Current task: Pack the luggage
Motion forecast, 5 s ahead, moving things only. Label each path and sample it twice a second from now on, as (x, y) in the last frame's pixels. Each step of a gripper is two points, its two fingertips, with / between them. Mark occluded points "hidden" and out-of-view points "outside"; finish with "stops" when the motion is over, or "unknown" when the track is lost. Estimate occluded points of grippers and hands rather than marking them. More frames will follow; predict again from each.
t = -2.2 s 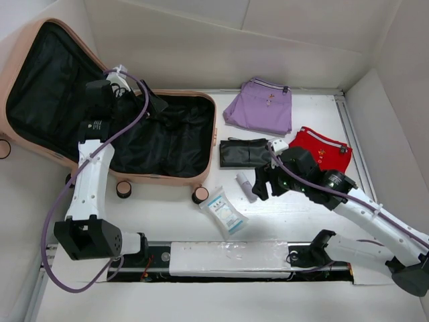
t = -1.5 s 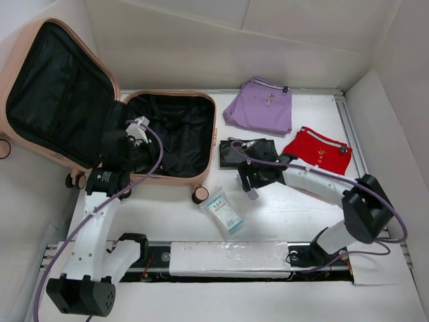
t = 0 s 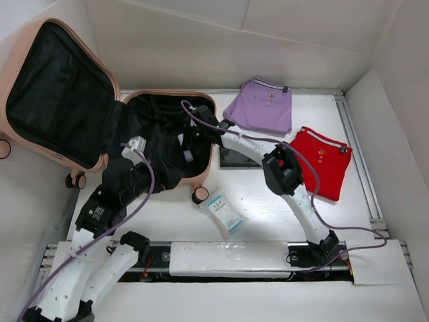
white and blue plastic packet: (224, 213) (224, 213) (224, 213) (226, 212) (228, 212) (230, 212) (203, 141) (136, 151) stops
robot's left gripper: (163, 176)/(183, 173) (173, 199)/(193, 196) (210, 212)/(234, 218) (214, 217)/(238, 213) (224, 218)/(233, 214) (232, 222)/(234, 221) (203, 150)/(205, 148) (164, 144)/(182, 132) (229, 157)/(248, 152) (237, 168)/(251, 157) (244, 159)/(245, 157)
robot's right gripper: (183, 149)/(189, 149) (180, 124)/(193, 125) (246, 124)/(259, 123) (268, 160)/(282, 158) (268, 178)/(279, 176) (270, 178)/(282, 174) (275, 168)/(288, 165) (273, 170)/(287, 168) (297, 160)/(311, 165) (294, 174)/(308, 177) (292, 182)/(307, 182)

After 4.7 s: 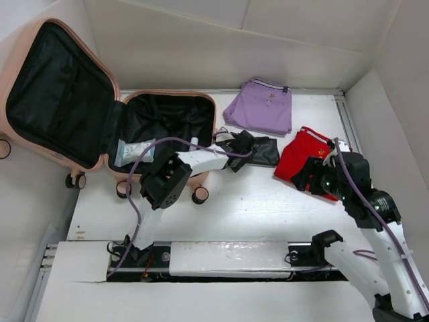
black leather pouch: (250, 150) (253, 148) (255, 146) (256, 146) (258, 146) (255, 143) (183, 111) (155, 125) (150, 137) stops
robot's left gripper: (241, 164)/(252, 154) (246, 152)/(247, 151) (247, 112)/(249, 111) (236, 154)/(251, 144) (239, 151)/(243, 146) (239, 142)/(241, 140) (168, 85)/(170, 83) (167, 132)/(181, 114) (251, 133)/(267, 119) (254, 137)/(265, 122) (255, 129)/(259, 120)
robot's right gripper: (292, 178)/(306, 180) (293, 182)/(308, 182) (295, 173)/(310, 173) (292, 174)/(307, 174) (291, 180)/(305, 180) (293, 179)/(308, 178) (291, 175)/(305, 174) (291, 172)/(306, 171) (307, 160)/(323, 161) (309, 168)/(325, 169) (309, 170)/(325, 171)

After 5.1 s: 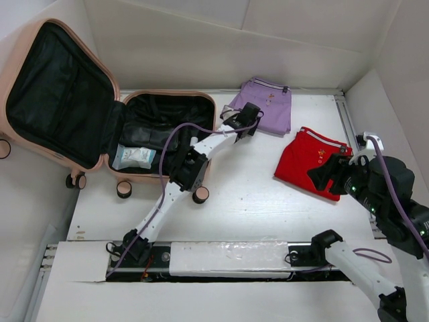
folded purple garment: (261, 107) (255, 107) (242, 110) (200, 124) (165, 135) stops
folded red garment: (314, 164) (314, 164) (314, 164) (314, 164) (314, 164) (314, 164) (314, 164) (314, 164) (314, 164) (302, 163) (286, 158)
robot's left gripper: (254, 126)/(257, 120) (251, 127)/(252, 126) (222, 92)/(223, 91) (144, 130)/(145, 128) (185, 112)/(208, 98) (265, 173)/(288, 170) (280, 169)/(282, 168) (251, 159)/(254, 158) (268, 180)/(285, 181) (278, 169)/(280, 169) (230, 147)/(249, 143)
robot's right gripper: (309, 170)/(325, 170) (306, 169)/(323, 169) (304, 165)/(320, 165) (302, 163)/(318, 163) (303, 160)/(322, 161) (319, 154)/(339, 157) (320, 159)/(340, 162) (316, 161)/(335, 164) (313, 163)/(332, 165) (311, 164)/(330, 166) (303, 165)/(320, 166)

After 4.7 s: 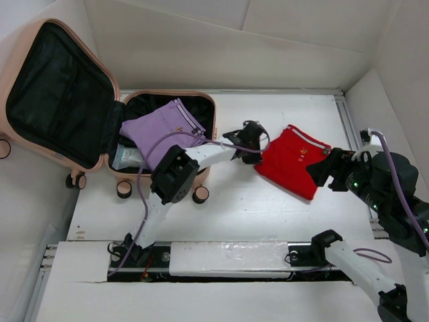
pink hard-shell suitcase: (107, 114) (107, 114) (107, 114) (107, 114) (107, 114) (107, 114) (107, 114) (107, 114) (107, 114) (107, 114) (133, 116)
folded red garment: (294, 162) (280, 155) (281, 155) (283, 151) (252, 133) (175, 125) (165, 130) stops
robot's left gripper: (259, 162)/(261, 162) (235, 160)/(256, 155) (251, 181)/(267, 170) (265, 171)/(266, 169) (254, 133)/(256, 132) (143, 134)/(144, 132) (121, 143)/(133, 128) (60, 170)/(71, 135) (26, 163)/(37, 133) (30, 144)/(31, 142) (98, 142)/(100, 139)
robot's right gripper: (308, 165)/(326, 167) (300, 167)/(318, 167) (302, 175)/(319, 174) (304, 180)/(321, 178) (306, 178)/(324, 176) (304, 175)/(322, 173) (292, 180)/(311, 176) (278, 193)/(285, 188) (270, 205)/(279, 193) (269, 201)/(280, 189) (267, 201)/(278, 190)

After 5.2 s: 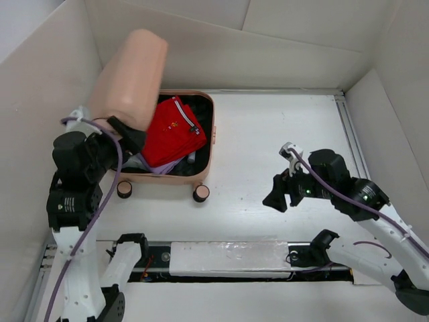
pink hard-shell suitcase: (148, 117) (159, 132) (160, 132) (167, 133) (211, 131) (237, 135) (235, 136) (230, 139) (238, 134) (244, 130) (247, 128)
robot's left gripper: (123, 145)/(147, 131) (149, 102)/(163, 97) (105, 97)/(106, 95) (114, 138)/(115, 136) (179, 172)/(181, 171) (151, 107)/(160, 99) (177, 142)/(179, 140) (183, 179)/(186, 177) (188, 163)/(196, 159) (177, 146)/(183, 142) (192, 150)/(200, 143)
robot's right gripper: (263, 201)/(273, 191) (266, 182)/(267, 181) (246, 160)/(246, 160) (223, 145)/(223, 145) (256, 94)/(256, 94) (282, 84)/(286, 84) (289, 128)/(290, 129) (229, 79)/(234, 79) (277, 134)/(278, 134) (299, 167)/(299, 167) (315, 158)/(321, 163)

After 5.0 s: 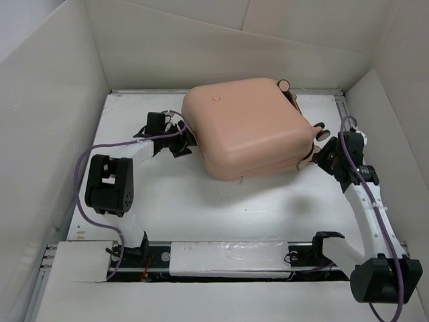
pink hard-shell suitcase: (247, 128) (249, 126) (241, 121) (224, 124) (219, 125) stops
robot's left gripper: (192, 150)/(201, 143) (204, 146)/(207, 144) (204, 152)/(206, 150) (189, 168)/(192, 165) (188, 168)/(191, 165) (193, 173)/(194, 172) (192, 176)/(194, 175) (187, 182)/(194, 176) (187, 176)/(193, 171) (186, 165)/(192, 160) (188, 160)/(190, 158)
robot's right gripper: (315, 157)/(322, 162) (308, 151)/(314, 155) (304, 132)/(305, 132) (283, 125)/(288, 126) (254, 173)/(260, 171) (233, 176)/(240, 171) (243, 173)/(250, 169) (239, 170)/(247, 166) (238, 171)/(244, 167) (236, 171)/(242, 167) (237, 165)/(237, 165)

